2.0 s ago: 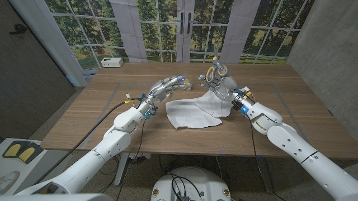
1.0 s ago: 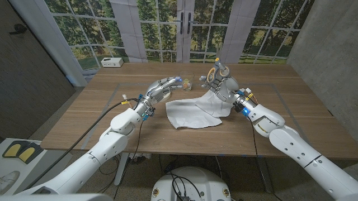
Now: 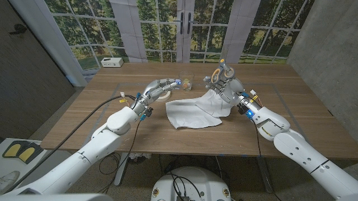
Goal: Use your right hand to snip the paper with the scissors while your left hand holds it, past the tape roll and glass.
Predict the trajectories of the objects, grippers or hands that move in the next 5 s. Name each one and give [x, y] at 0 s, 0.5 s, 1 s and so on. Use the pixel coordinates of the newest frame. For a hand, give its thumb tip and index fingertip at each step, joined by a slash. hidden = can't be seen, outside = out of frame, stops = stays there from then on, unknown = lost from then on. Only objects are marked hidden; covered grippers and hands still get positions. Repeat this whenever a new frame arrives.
left robot hand: [180, 88]/[180, 82] [180, 89]/[181, 85] [183, 92]/[183, 85] [186, 95]/[186, 86] [190, 98]/[189, 86] [192, 103]/[191, 87] [194, 106]/[194, 89] [195, 106]/[196, 90] [195, 107]/[196, 93] [195, 108]/[197, 95] [194, 109]/[198, 96]

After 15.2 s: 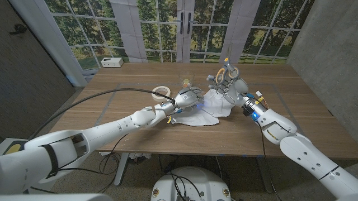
crumpled white paper piece: [216, 103] [216, 103] [217, 103] [217, 103] [217, 102] [216, 103] [215, 103] [214, 103] [214, 101] [214, 99] [213, 96]
flat white paper sheet: [190, 112] [190, 112] [190, 112] [191, 112] [191, 112] [190, 112] [188, 113] [186, 114] [186, 116] [186, 119] [186, 120]
left robot hand: [192, 109]/[204, 100] [193, 108]/[203, 101] [193, 109]/[203, 102] [194, 109]/[203, 103] [193, 110]/[203, 104] [193, 111]/[201, 106] [192, 111]/[200, 107] [192, 111]/[198, 107] [191, 106]/[197, 103] [191, 102]/[196, 99] [191, 97]/[195, 94]

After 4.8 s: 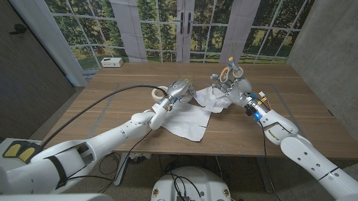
crumpled white paper piece: [214, 98] [213, 93] [212, 89] [212, 88] [211, 88] [211, 89] [211, 90] stops
left robot hand: [191, 99]/[195, 96] [191, 94]/[196, 92] [191, 90]/[196, 88] [192, 88]/[196, 86] [191, 88]/[196, 85] [191, 89]/[196, 87] [191, 91]/[196, 88] [190, 92]/[196, 89] [189, 93]/[195, 90] stops
right robot hand: [236, 69]/[222, 77] [235, 69]/[222, 77] [235, 70]/[221, 77] [235, 72]/[221, 77] [233, 73]/[220, 77] [232, 75]/[219, 78] [231, 77]/[220, 80] [230, 78]/[220, 80] [230, 78]/[219, 80] [228, 78]/[218, 81] [227, 79]/[218, 82]

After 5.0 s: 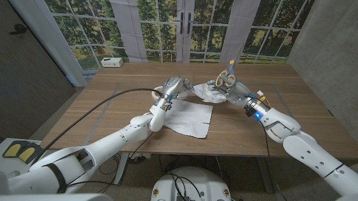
robot's right hand: [221, 79] [220, 80] [218, 80] [215, 77] stops

